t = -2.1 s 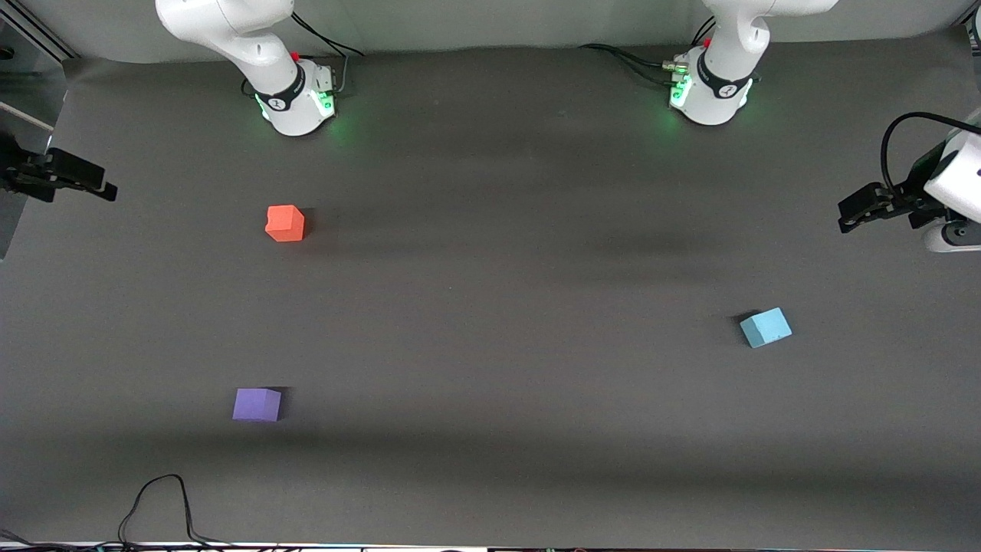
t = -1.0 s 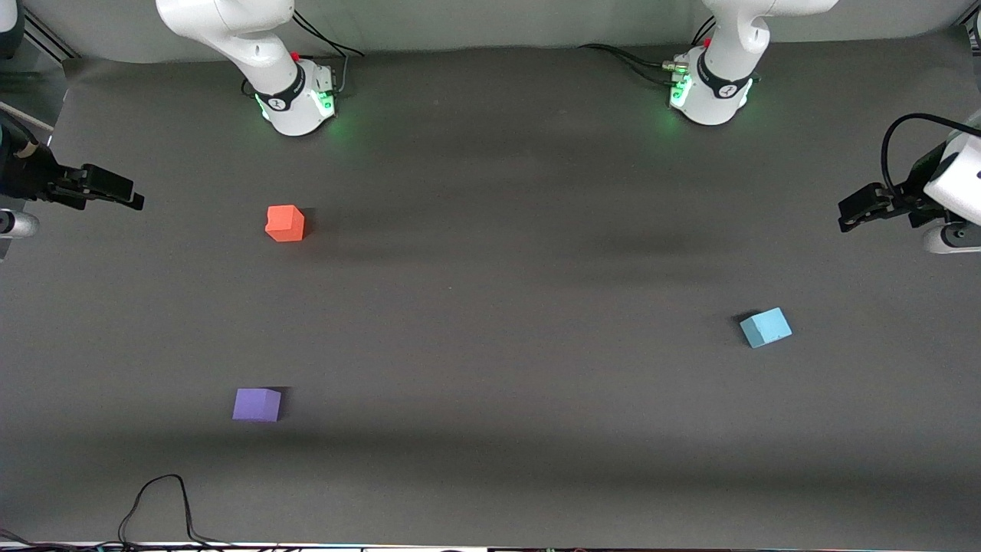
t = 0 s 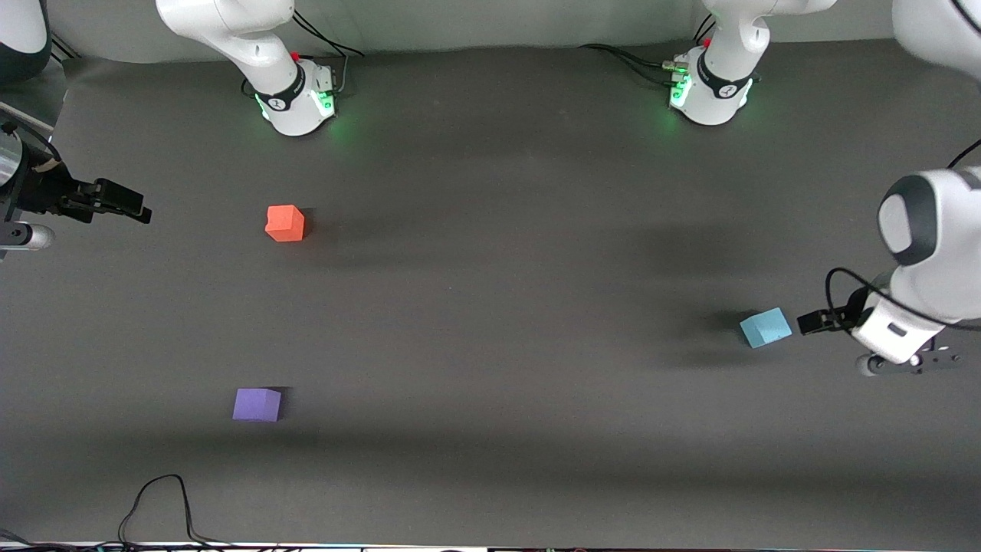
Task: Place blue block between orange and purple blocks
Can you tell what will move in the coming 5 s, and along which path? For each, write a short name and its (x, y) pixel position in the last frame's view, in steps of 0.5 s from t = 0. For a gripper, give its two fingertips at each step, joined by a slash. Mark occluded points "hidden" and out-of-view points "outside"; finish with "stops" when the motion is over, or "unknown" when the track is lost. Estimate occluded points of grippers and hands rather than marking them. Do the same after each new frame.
light blue block: (765, 328) (765, 328) (765, 328) (765, 328) (771, 324) (814, 283) (834, 219) (731, 201) (593, 201) (523, 211) (507, 258)
robot's left gripper: (805, 330)/(857, 324) (777, 338)/(823, 332) (753, 327)/(795, 321) (745, 326)/(785, 320) (753, 328)/(779, 324) (797, 284)/(827, 280) (843, 199)/(880, 194) (704, 190)/(741, 183) (557, 196)/(591, 187) (497, 216)/(528, 209) (487, 255)/(512, 248)

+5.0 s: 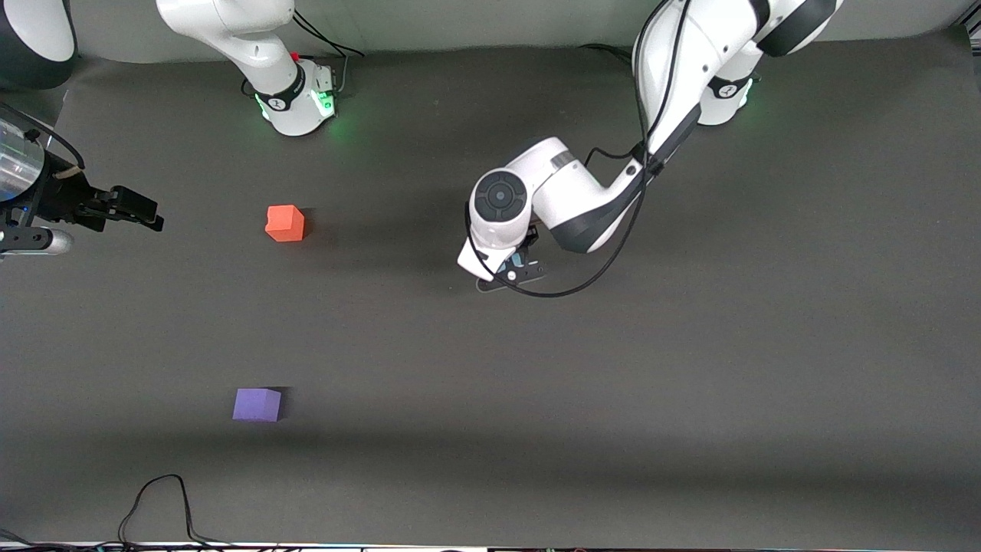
light blue block: (507, 258) (504, 267) (502, 271) (501, 273) (501, 273) (501, 273) hidden hidden (500, 274) (476, 289) (369, 300)
robot's left gripper: (486, 254)/(512, 247) (485, 264)/(510, 258) (487, 271)/(512, 265) (489, 280)/(529, 269) (619, 292)/(670, 279) (760, 282)/(819, 269) (844, 245)/(909, 233) (831, 238)/(894, 228) (836, 233)/(900, 222) (850, 223)/(918, 211) (849, 233)/(917, 221)
robot's right gripper: (105, 226)/(159, 226) (109, 226)/(163, 226) (113, 226)/(167, 226) (130, 232)/(183, 230) (229, 256)/(280, 245) (377, 267)/(427, 258) (472, 283)/(515, 277) (486, 278)/(526, 273) (481, 275)/(515, 270) (469, 293)/(495, 292) (343, 299)/(373, 301)

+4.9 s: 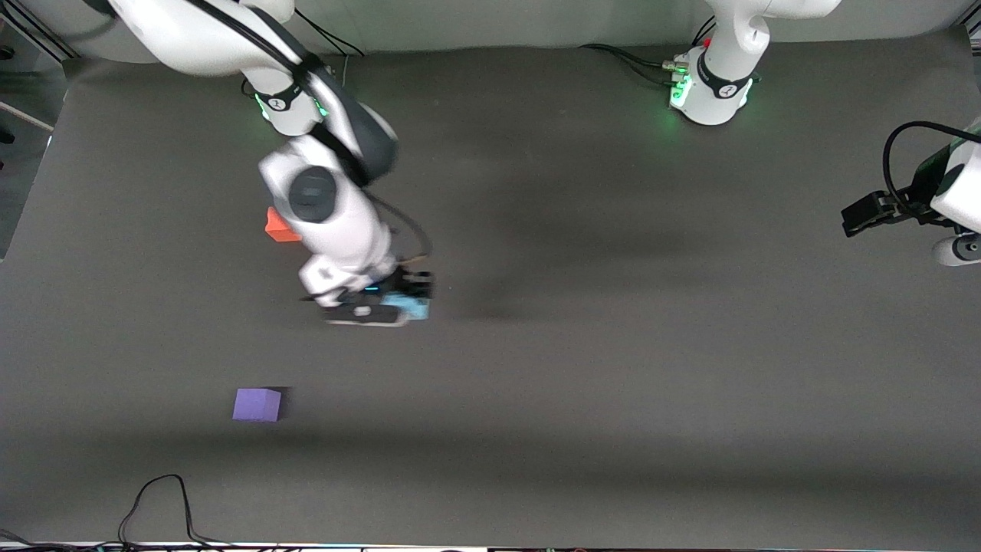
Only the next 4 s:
light blue block: (403, 304) (278, 292) (279, 297) (274, 303) stops
robot's right gripper: (385, 299)/(415, 301) (247, 290)/(275, 291) (267, 296)/(291, 295) (261, 302)/(286, 301) (255, 310)/(288, 308) (214, 304)/(256, 304) (135, 221)/(185, 221) (125, 202)/(176, 200) (125, 207)/(177, 205)

